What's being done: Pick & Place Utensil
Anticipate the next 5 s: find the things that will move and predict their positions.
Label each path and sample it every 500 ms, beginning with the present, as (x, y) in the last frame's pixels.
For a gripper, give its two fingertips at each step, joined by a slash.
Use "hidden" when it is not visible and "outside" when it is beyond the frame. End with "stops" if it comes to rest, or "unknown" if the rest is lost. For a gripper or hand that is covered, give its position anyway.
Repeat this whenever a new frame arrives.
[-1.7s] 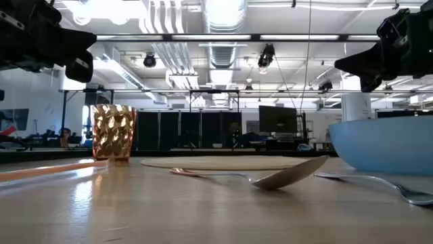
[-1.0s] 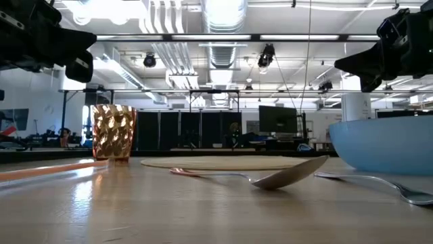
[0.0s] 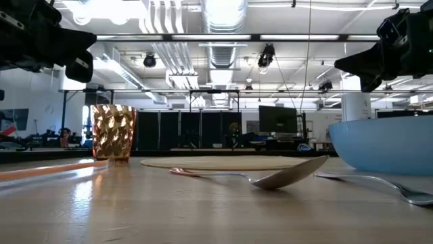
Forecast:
robot's left gripper: (91, 44)/(91, 44) (91, 44)/(91, 44) (91, 45)/(91, 44) (91, 45)/(91, 44) (91, 44)/(91, 44) (91, 44)/(91, 44) (91, 44)/(91, 44) (92, 38)/(92, 38) (92, 37)/(92, 37) (91, 15)/(91, 15) (92, 19)/(91, 19)
robot's right gripper: (335, 65)/(335, 65) (335, 65)/(335, 65) (335, 65)/(335, 65) (335, 65)/(335, 65) (335, 65)/(335, 65) (335, 65)/(335, 65) (333, 60)/(333, 61) (333, 53)/(332, 60) (350, 13)/(347, 26) (349, 19)/(350, 30) (371, 52)/(372, 61)

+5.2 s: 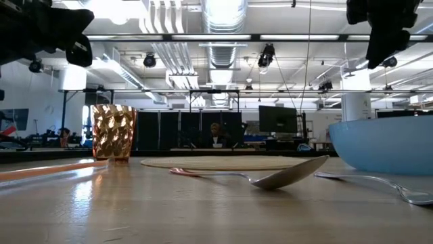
light blue bowl: (403, 144) (403, 144) (403, 144) (403, 144) (403, 144) (399, 140) (376, 117) (321, 84) (268, 81) (253, 109) (239, 129)
robot's right gripper: (369, 62)/(371, 70) (384, 94)/(383, 98) (392, 116)/(391, 117) (391, 130)/(391, 129) (392, 135)/(392, 134) (404, 145)/(404, 144) (384, 127)/(384, 127) (320, 84)/(320, 84) (288, 89)/(288, 89) (274, 115)/(274, 115) (259, 132)/(259, 132)

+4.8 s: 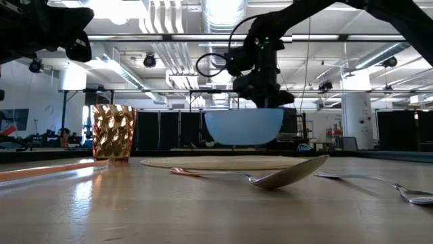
light blue bowl: (244, 126) (231, 133) (228, 139) (231, 144) stops
robot's left gripper: (92, 18)/(92, 18) (94, 18)/(94, 18) (93, 12)/(93, 12) (93, 12)/(93, 12) (93, 12)/(93, 12) (93, 12)/(93, 12) (100, 28)/(95, 23) (105, 17)/(96, 7) (121, 26)/(116, 17) (119, 34)/(113, 27) (115, 54)/(109, 49)
robot's right gripper: (265, 125)/(265, 125) (245, 134)/(245, 134) (246, 135)/(247, 135) (250, 137)/(250, 137) (249, 137)/(251, 137) (249, 118)/(254, 120) (254, 73)/(257, 77) (269, 68)/(270, 73) (272, 52)/(273, 59) (272, 67)/(273, 73) (276, 78)/(277, 82)

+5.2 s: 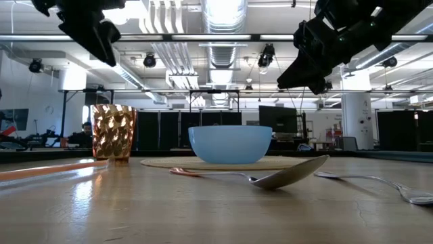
amber textured cup: (113, 133) (113, 133) (113, 133) (113, 133) (114, 132) (119, 127) (153, 91) (170, 75) (168, 96) (168, 105) (170, 119)
robot's left gripper: (113, 64)/(106, 60) (113, 79)/(108, 77) (115, 97)/(111, 96) (115, 109)/(111, 110) (113, 113)/(112, 113) (116, 107)/(116, 107) (150, 74)/(149, 74) (167, 62)/(167, 62) (168, 81)/(169, 81) (171, 90)/(171, 90) (173, 104)/(173, 104)

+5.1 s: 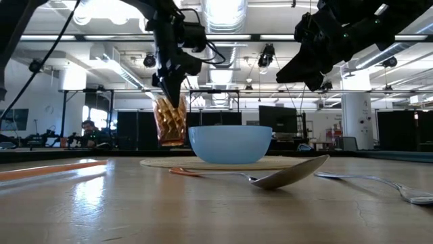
amber textured cup: (170, 121) (177, 131) (179, 131) (172, 135) stops
robot's left gripper: (174, 107)/(174, 107) (179, 115)/(179, 115) (178, 115)/(178, 115) (170, 121)/(170, 121) (170, 123)/(170, 123) (171, 119)/(170, 117) (171, 107)/(170, 104) (166, 86)/(166, 82) (160, 69)/(157, 63) (150, 56)/(148, 48) (133, 72)/(132, 67)

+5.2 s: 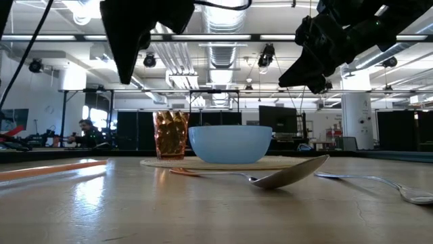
orange straw: (49, 170) (49, 170) (49, 170) (49, 170) (49, 170) (49, 170) (49, 170) (49, 170) (47, 169) (53, 147) (64, 111)
robot's left gripper: (122, 82)/(121, 77) (96, 109)/(94, 108) (97, 85)/(103, 80) (98, 94)/(106, 87) (94, 109)/(104, 103) (81, 133)/(90, 131) (83, 146)/(92, 146) (79, 157)/(88, 159) (73, 165)/(79, 167) (70, 166)/(70, 167) (92, 120)/(93, 120)

